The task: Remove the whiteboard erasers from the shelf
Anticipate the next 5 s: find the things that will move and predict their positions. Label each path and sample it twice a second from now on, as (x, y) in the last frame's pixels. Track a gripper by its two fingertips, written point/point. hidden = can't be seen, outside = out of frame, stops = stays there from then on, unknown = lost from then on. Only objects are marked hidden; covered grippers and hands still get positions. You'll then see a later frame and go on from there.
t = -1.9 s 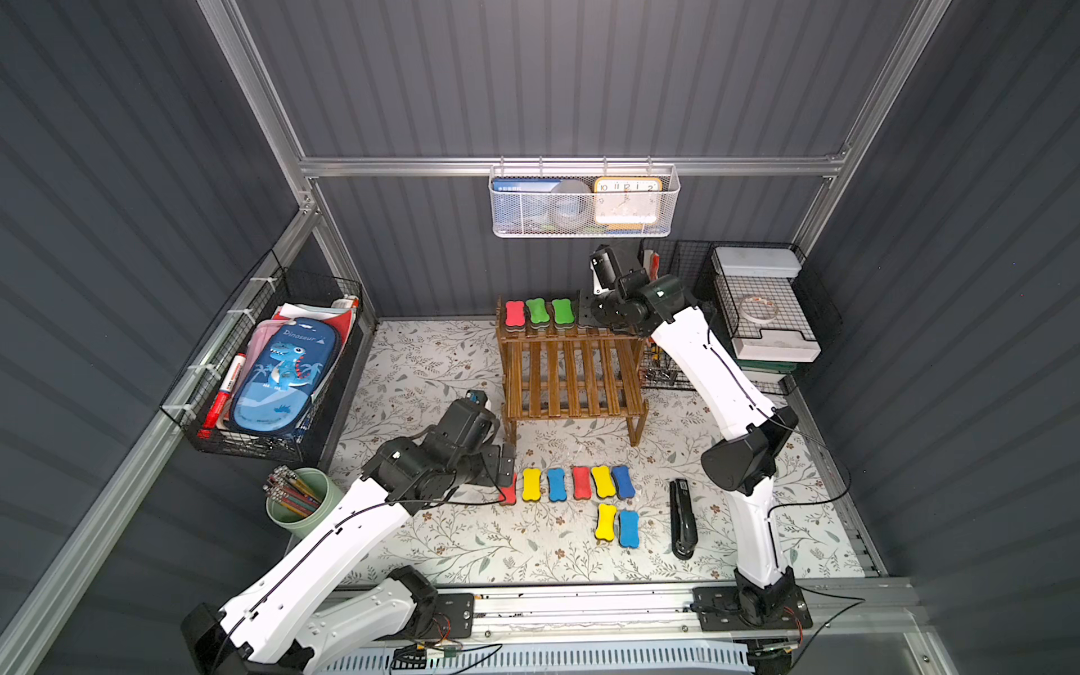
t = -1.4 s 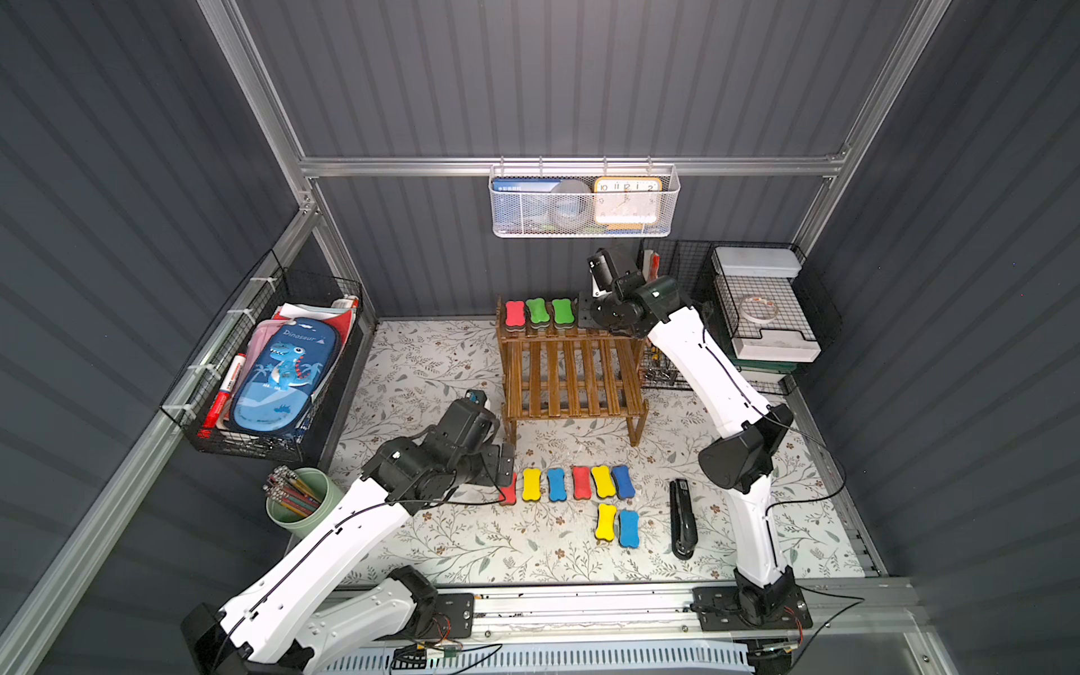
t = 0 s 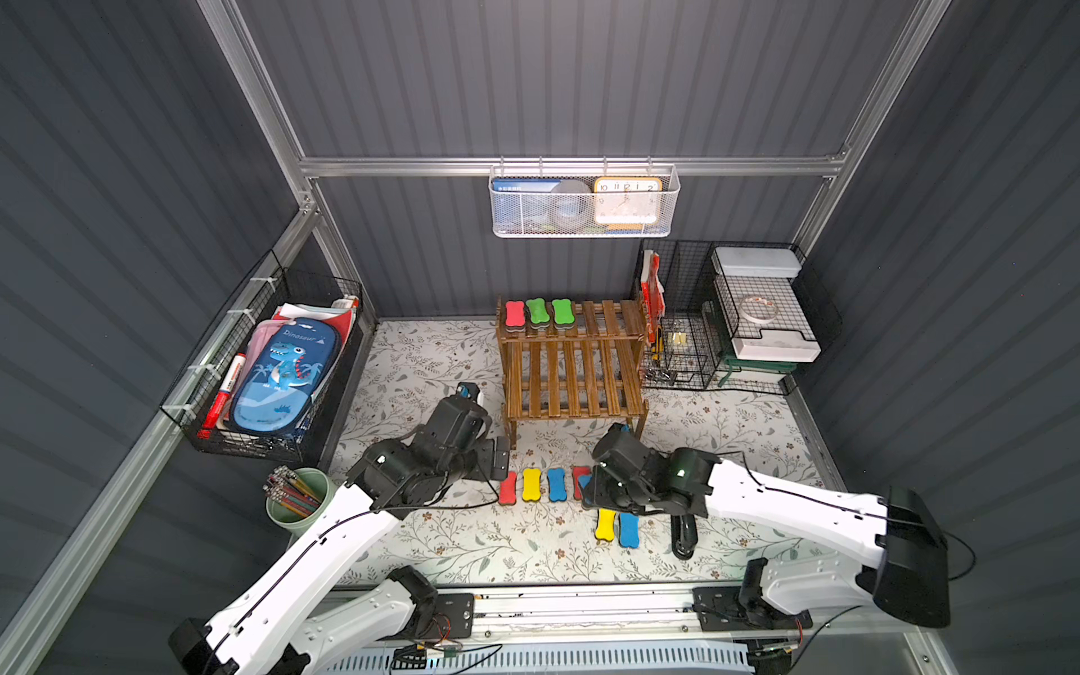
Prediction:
blue whiteboard eraser: (587, 489) (587, 542) (591, 543) (591, 543) (591, 543) (591, 545) (574, 535) (584, 523) stops
left gripper: (493, 478)/(510, 472) (488, 476)/(505, 472) (484, 479)/(503, 476) (479, 481)/(498, 478) (472, 478)/(489, 474) (464, 476)/(481, 472) (461, 476)/(478, 474) (457, 473)/(474, 471) (456, 474)/(472, 472) (456, 475)/(472, 474) (484, 456)/(501, 454)
right gripper: (582, 501)/(597, 484) (580, 532)/(601, 525) (565, 513)/(587, 508) (569, 547)/(591, 533) (572, 552)/(594, 537) (570, 553)/(592, 538) (559, 538)/(582, 525) (570, 521)/(596, 516) (570, 510)/(596, 508) (573, 501)/(597, 500) (596, 483)/(616, 479)

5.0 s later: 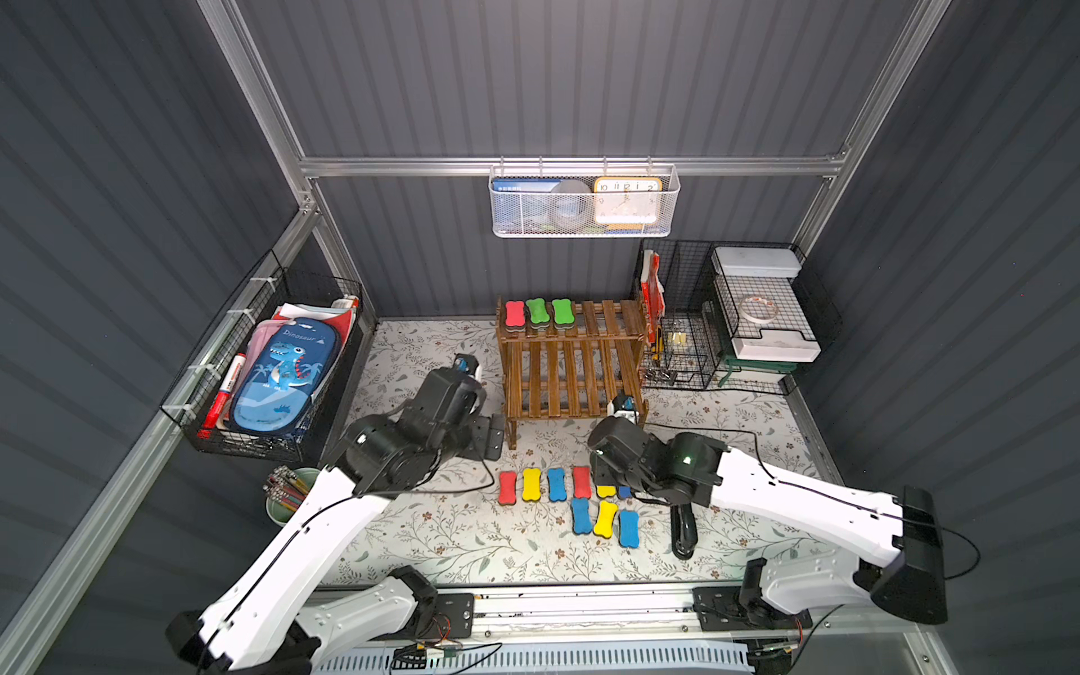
left gripper: (484, 456)/(501, 454) (545, 329)/(565, 331) (559, 316)/(582, 317) (557, 316)/(582, 317) (554, 316)/(579, 316) (552, 314)/(576, 314) (552, 314)/(574, 314) (552, 313)/(574, 313) (551, 332)/(573, 333) (550, 442)/(571, 444) (550, 507)/(570, 508)
right gripper: (596, 483)/(616, 479) (628, 467)/(636, 451) (643, 464)/(641, 444) (650, 466)/(645, 447) (653, 464)/(647, 446) stops

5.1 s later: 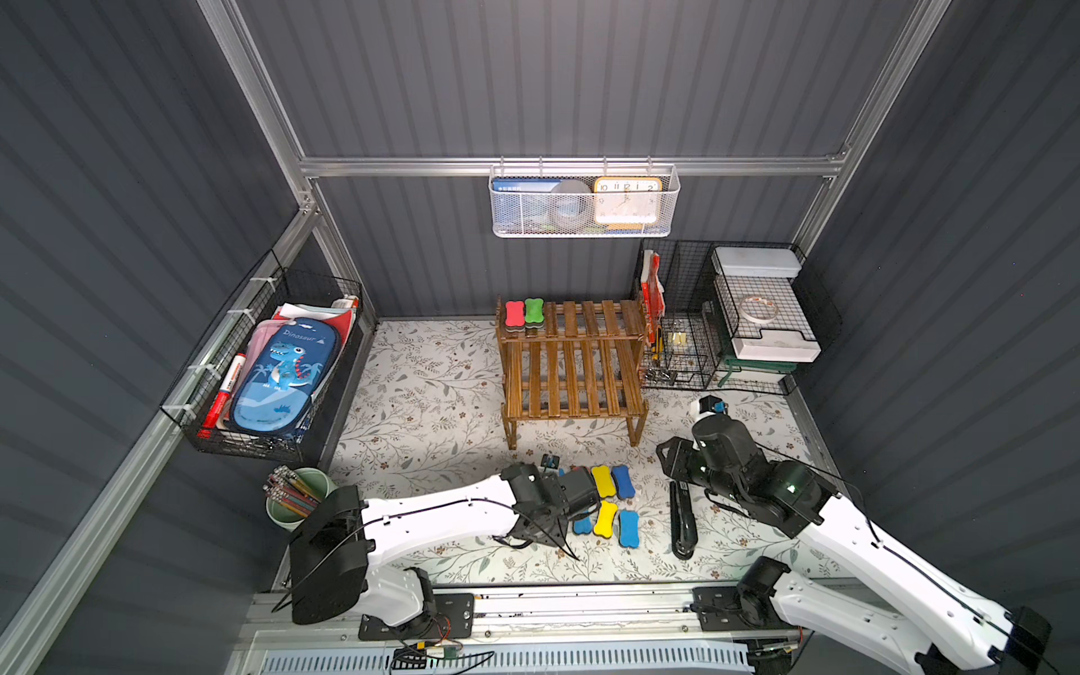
left gripper: (550, 515)/(570, 516) (548, 520)/(569, 521) (547, 520)/(569, 521) (550, 501)/(575, 503) (562, 405)/(588, 407) (532, 317)/(557, 318) (525, 314)/(550, 316) stops

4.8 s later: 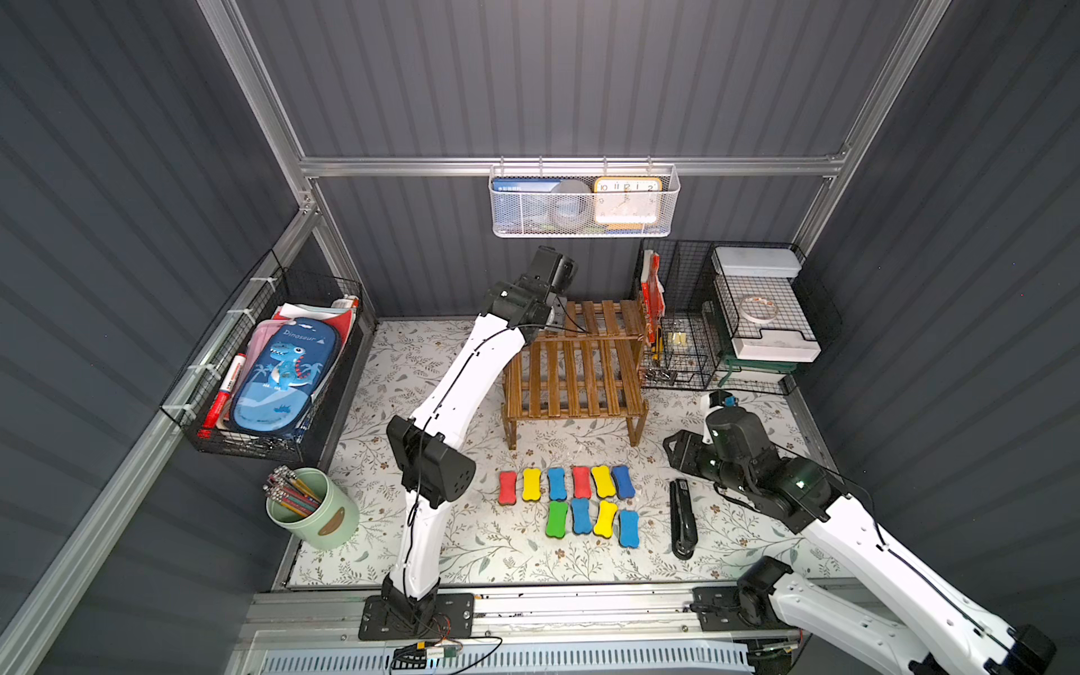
left gripper: (523, 312)/(545, 312) (523, 312)/(545, 312) (523, 312)/(545, 312) (522, 333)/(544, 334) (522, 417)/(544, 418) (523, 493)/(545, 493) (523, 524)/(546, 524) (519, 553)/(543, 554) (510, 601)/(532, 603) (500, 598)/(518, 600) (513, 566)/(532, 566)
right gripper: (668, 456)/(663, 439) (668, 456)/(663, 439) (668, 454)/(663, 439) (668, 454)/(663, 438) (670, 454)/(665, 437) (671, 454)/(666, 438) (658, 460)/(653, 447) (643, 467)/(638, 457) stops

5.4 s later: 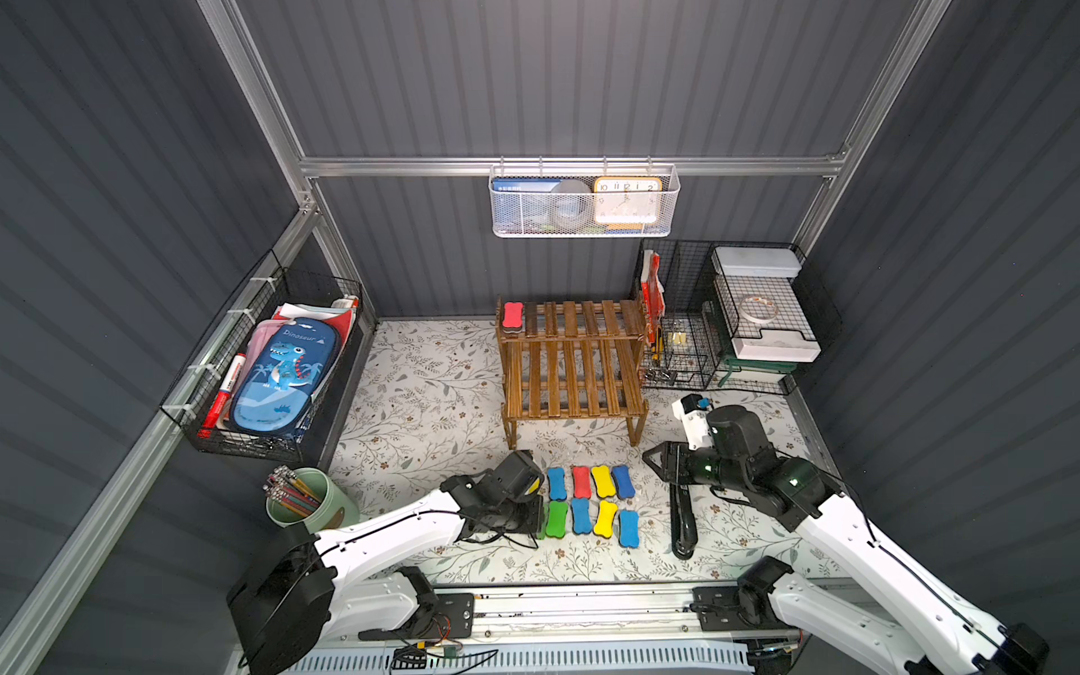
left gripper: (520, 530)/(542, 530) (519, 530)/(539, 529) (516, 532)/(538, 528) (512, 530)/(532, 526) (513, 536)/(531, 531) (521, 529)/(541, 525) (522, 517)/(542, 515) (515, 385)/(538, 383) (509, 333)/(534, 333) (505, 318)/(530, 318) (503, 317)/(528, 317)

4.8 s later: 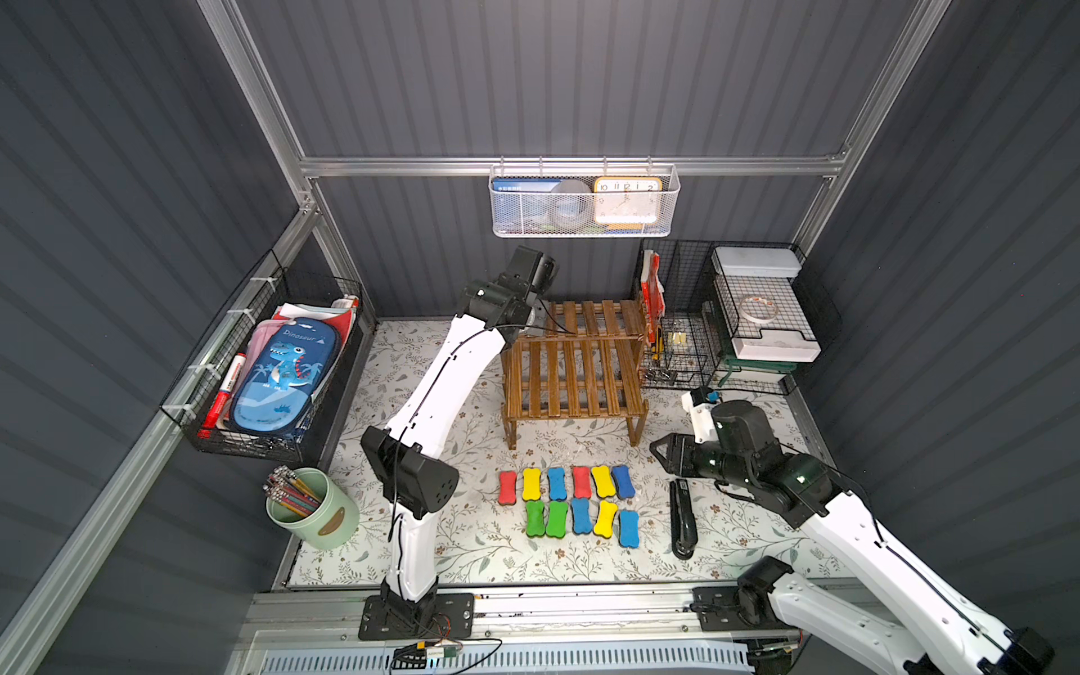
left gripper: (503, 317)/(528, 317) (503, 316)/(527, 316) (503, 316)/(525, 316) (503, 316)/(525, 316) (503, 316)/(525, 316) (501, 347)/(523, 347) (496, 426)/(518, 426) (491, 505)/(513, 505) (474, 519)/(496, 516) (427, 484)/(448, 478) (420, 479)/(442, 471)

